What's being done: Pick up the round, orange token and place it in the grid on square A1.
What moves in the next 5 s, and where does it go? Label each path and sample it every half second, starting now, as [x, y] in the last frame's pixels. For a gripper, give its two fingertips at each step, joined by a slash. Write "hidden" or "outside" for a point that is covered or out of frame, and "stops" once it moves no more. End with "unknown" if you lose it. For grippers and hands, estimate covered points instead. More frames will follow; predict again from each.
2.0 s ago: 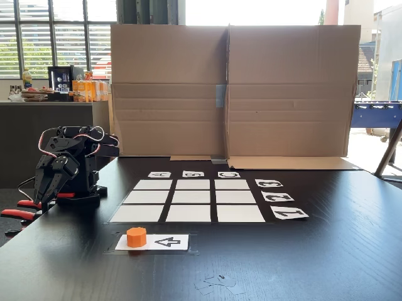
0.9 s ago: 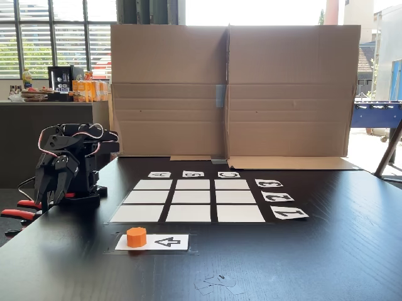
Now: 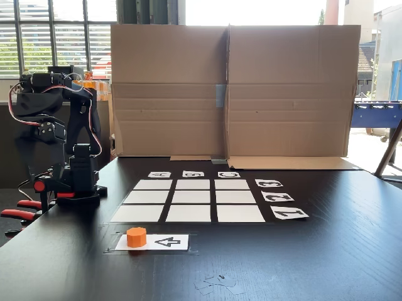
orange token: [136, 237] [136, 237] [136, 237] [136, 237] [136, 237] [138, 237] [136, 228] [134, 219] [116, 167] [118, 156] [123, 176]
black robot gripper: [33, 183]/[56, 182] [68, 203]/[100, 200] [104, 226]/[142, 218] [119, 238]/[158, 226] [124, 242]/[163, 231] [127, 244]/[150, 239] [125, 235]/[148, 230] [123, 226]/[147, 221] [106, 175]/[130, 171] [108, 163]/[130, 159] [114, 182]/[133, 178]

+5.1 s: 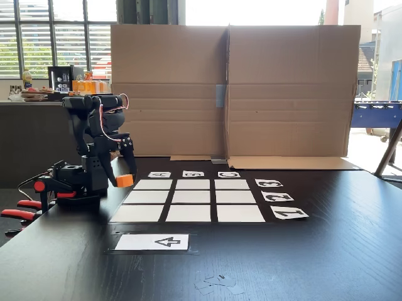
orange token: [124, 181] [127, 198] [131, 206] [133, 208] stops
black robot gripper: [116, 187]/[133, 182] [119, 204]/[137, 199] [122, 212]/[140, 207] [123, 210]/[143, 205] [123, 208]/[145, 201] [116, 198]/[141, 191] [80, 162]/[111, 152] [63, 178]/[84, 172] [46, 195]/[58, 192] [36, 204]/[42, 204] [35, 204]/[41, 204]

